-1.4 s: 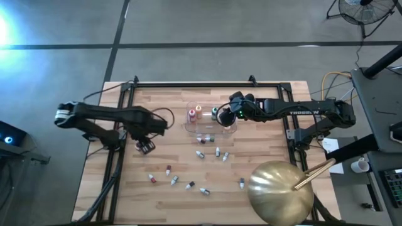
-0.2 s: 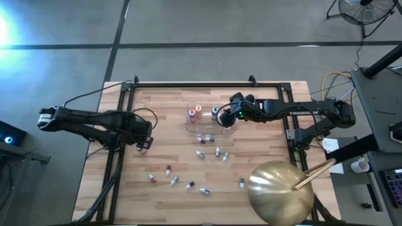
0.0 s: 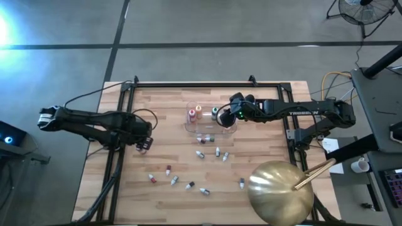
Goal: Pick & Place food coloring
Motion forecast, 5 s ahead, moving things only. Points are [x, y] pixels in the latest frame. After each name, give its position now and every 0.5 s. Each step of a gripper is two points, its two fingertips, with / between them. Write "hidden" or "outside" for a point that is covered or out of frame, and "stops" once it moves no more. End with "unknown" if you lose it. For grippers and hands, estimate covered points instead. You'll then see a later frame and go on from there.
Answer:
robot's left gripper: [137, 144]/[143, 146] [138, 145]/[144, 147] [139, 146]/[142, 148] [146, 138]/[149, 139] [176, 118]/[178, 121] [189, 121]/[190, 125] [192, 122]/[193, 125] [195, 124]/[195, 128] stops
robot's right gripper: [224, 111]/[230, 106] [224, 110]/[229, 106] [223, 110]/[229, 106] [222, 110]/[228, 106] [222, 109]/[228, 105] [221, 112]/[227, 108] [223, 114]/[229, 110] [232, 116]/[238, 111] [238, 117]/[244, 112] stops

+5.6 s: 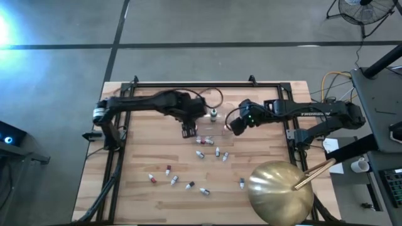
small blue food coloring bottle: [242, 183] [242, 183] [242, 183] [242, 183] [241, 184] [241, 185] [242, 185] hidden hidden hidden [215, 126]
robot's left gripper: [191, 115]/[192, 122] [169, 119]/[172, 125] [165, 137]/[169, 140] [161, 139]/[165, 143] [153, 141]/[157, 145] [152, 141]/[155, 145] [151, 142]/[154, 146] [152, 142]/[156, 147] [153, 142]/[156, 146] stops
robot's right gripper: [234, 124]/[239, 121] [242, 156]/[247, 153] [240, 175]/[245, 172] [240, 184]/[247, 182] [234, 186]/[241, 185] [238, 182]/[243, 181] [236, 180]/[238, 179] [213, 128]/[215, 127] [208, 117]/[213, 115] [227, 134]/[232, 130] [228, 154]/[235, 153]

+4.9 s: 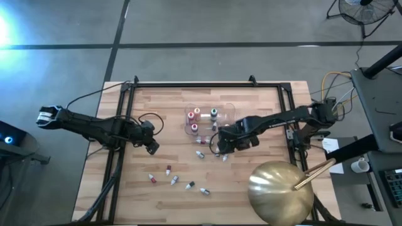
clear plastic container: [210, 120] [212, 121] [213, 122] [212, 121] [206, 115] [200, 109] stops
large red food coloring bottle: [191, 117] [193, 118] [194, 118] [194, 117] [188, 113] [182, 109] stops
large yellow food coloring bottle: [197, 114] [199, 114] [200, 114] [199, 113] [193, 109] [187, 104] stops
large green food coloring bottle: [214, 114] [215, 116] [216, 116] [215, 115] [209, 109] [202, 102] stops
large purple food coloring bottle: [194, 129] [196, 129] [196, 130] [196, 129] [191, 124] [187, 119] stops
large orange food coloring bottle: [227, 129] [228, 131] hidden hidden hidden hidden [216, 114] [216, 114] [216, 114] hidden [216, 114]
small blue food coloring bottle: [215, 126] [215, 127] [216, 128] [216, 127] [212, 121] [208, 114] [209, 115] [209, 115] [209, 115] hidden hidden
robot's right gripper: [230, 152]/[237, 150] [223, 152]/[230, 152] [219, 150]/[226, 149] [227, 140]/[234, 140] [219, 132]/[225, 131] [217, 121]/[223, 120] [223, 150]/[229, 148] [224, 154]/[231, 154] [224, 158]/[229, 158] [214, 136]/[216, 136] [206, 98]/[214, 95]

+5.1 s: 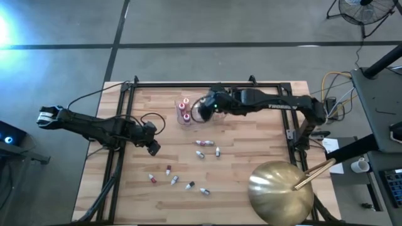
robot's right gripper: [206, 102]/[215, 97] [216, 149]/[224, 145] [215, 155]/[222, 152] [211, 131]/[212, 131] [204, 102]/[210, 100] [205, 134]/[209, 127] [201, 151]/[202, 143] [200, 144]/[202, 137] [208, 142]/[205, 136] [209, 142]/[206, 136] [207, 144]/[207, 142]

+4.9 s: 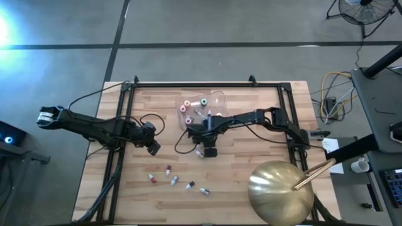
clear plastic container: [202, 110] [203, 114] [204, 115] [204, 115] [204, 115] [204, 115] [204, 115] [204, 115] [200, 115] [196, 117] [196, 117]
large red food coloring bottle: [183, 109] [187, 116] [187, 117] [187, 117] [187, 117] [187, 117] [187, 117] [186, 117] [184, 118] [180, 119] [180, 119]
large yellow food coloring bottle: [187, 105] hidden [200, 113] [200, 113] [200, 113] [200, 113] [200, 113] [200, 113] [198, 113] [194, 112] hidden
large green food coloring bottle: [203, 103] hidden hidden hidden [208, 113] [208, 113] [208, 113] [207, 113] [204, 113] [200, 114] [200, 114]
small dark food coloring bottle: [198, 112] hidden hidden [198, 123] [198, 123] [198, 123] [198, 123] [197, 123] [195, 124] [191, 125] [191, 125]
robot's left gripper: [155, 142]/[159, 145] [155, 142]/[159, 145] [156, 142]/[160, 145] [156, 143]/[160, 146] [162, 117]/[166, 119] [157, 109]/[162, 111] [158, 109]/[163, 112] [161, 109]/[165, 113] stops
robot's right gripper: [207, 144]/[207, 142] [202, 123]/[203, 121] [202, 115]/[206, 109] [211, 104]/[216, 97] [213, 98]/[219, 94] [208, 104]/[214, 102] [205, 107]/[211, 106] [203, 108]/[209, 108] [197, 108]/[203, 108] [194, 94]/[199, 92] [189, 107]/[189, 101]

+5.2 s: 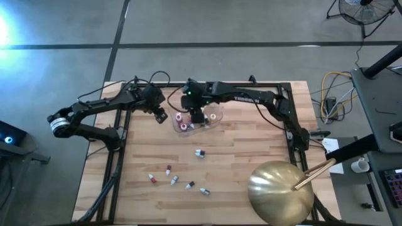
large green food coloring bottle: [200, 114] [200, 114] [201, 114] [203, 114] [203, 113] [204, 113] [205, 112] [207, 111] [211, 110] stops
robot's right gripper: [188, 110]/[188, 103] [189, 114]/[187, 108] [190, 116]/[188, 110] [192, 117]/[190, 111] [191, 114]/[190, 107] [192, 114]/[191, 107] [193, 114]/[193, 107] [196, 113]/[195, 107] [203, 116]/[201, 111] stops

